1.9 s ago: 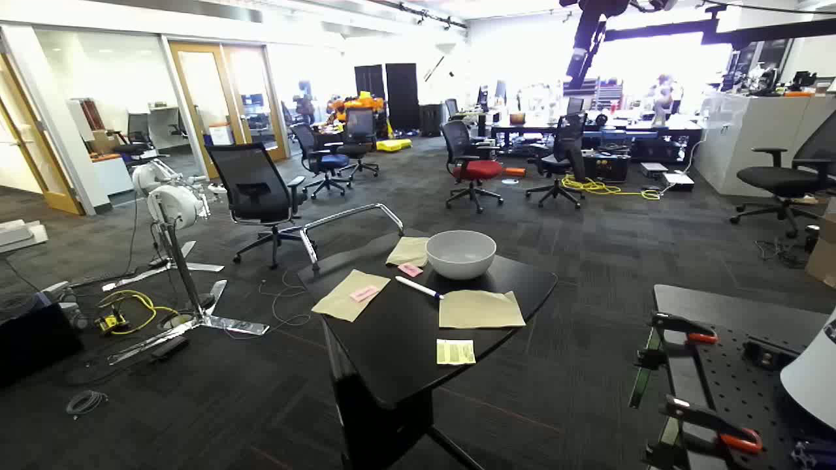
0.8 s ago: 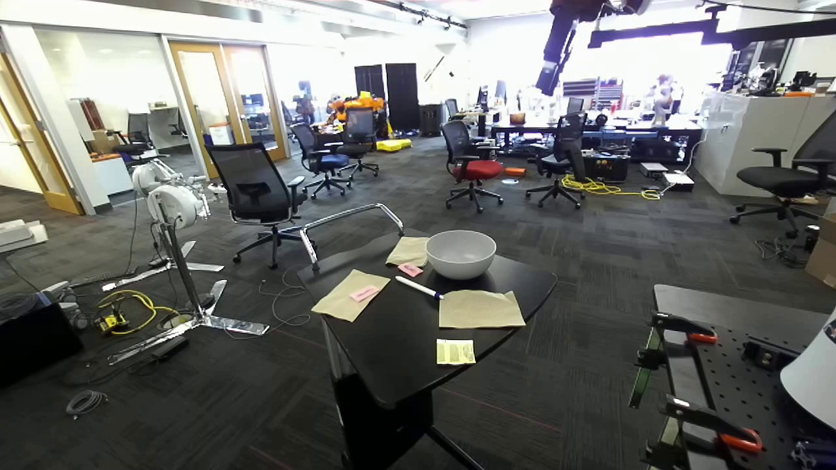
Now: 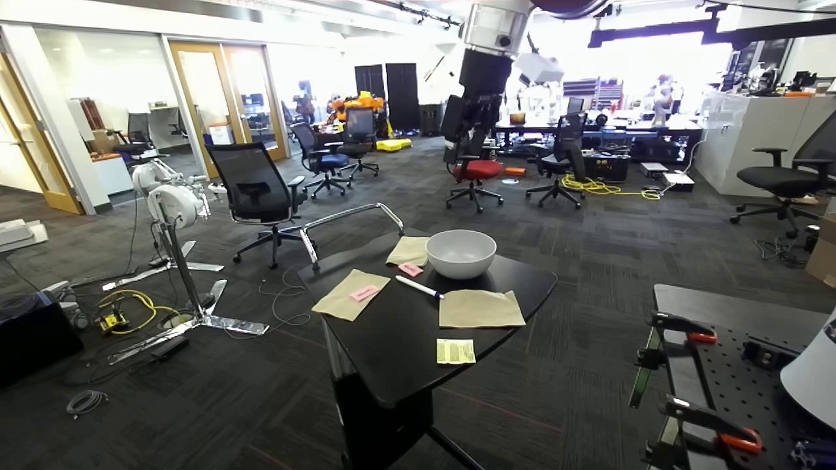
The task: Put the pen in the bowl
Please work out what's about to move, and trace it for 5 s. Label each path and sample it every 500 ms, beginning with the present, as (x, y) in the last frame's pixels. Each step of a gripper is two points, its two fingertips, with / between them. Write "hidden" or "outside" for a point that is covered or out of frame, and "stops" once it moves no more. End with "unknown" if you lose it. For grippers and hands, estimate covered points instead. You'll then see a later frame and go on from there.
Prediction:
gripper: (473, 151)/(451, 160) (447, 179)/(423, 191) (434, 207)/(409, 221) (432, 233)/(409, 250) (430, 243)/(407, 261) (431, 248)/(408, 266) (427, 258)/(403, 275) (420, 262)/(396, 280) (416, 268)/(393, 285) (409, 273)/(391, 288) (406, 278)/(391, 290)

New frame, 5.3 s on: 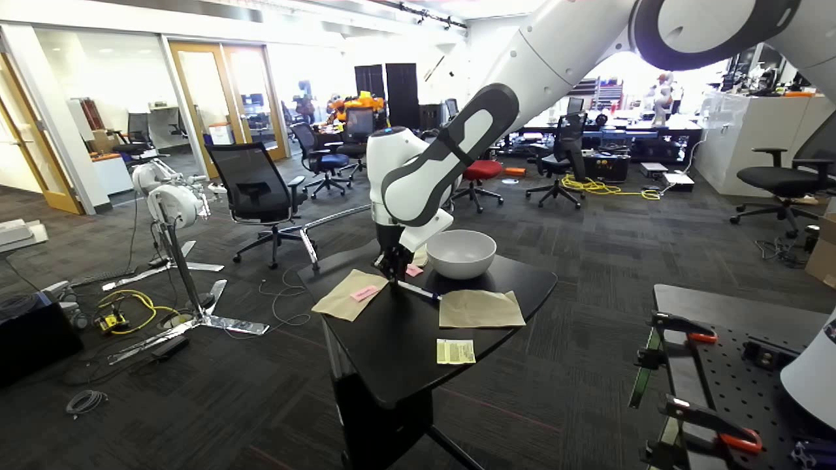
white pen with blue cap: (417, 290) (415, 290) (405, 266) (411, 239) (433, 218) (453, 220) (461, 236) (460, 250) (456, 259) stops
gripper: (401, 281)/(394, 286) (396, 280)/(393, 283) (386, 256)/(383, 258) (383, 224)/(380, 226) (411, 199)/(408, 201) (443, 203)/(440, 205) (451, 219)/(448, 220) (454, 228)/(443, 232) (458, 212)/(430, 221) (453, 184)/(423, 193) (459, 171)/(429, 179)

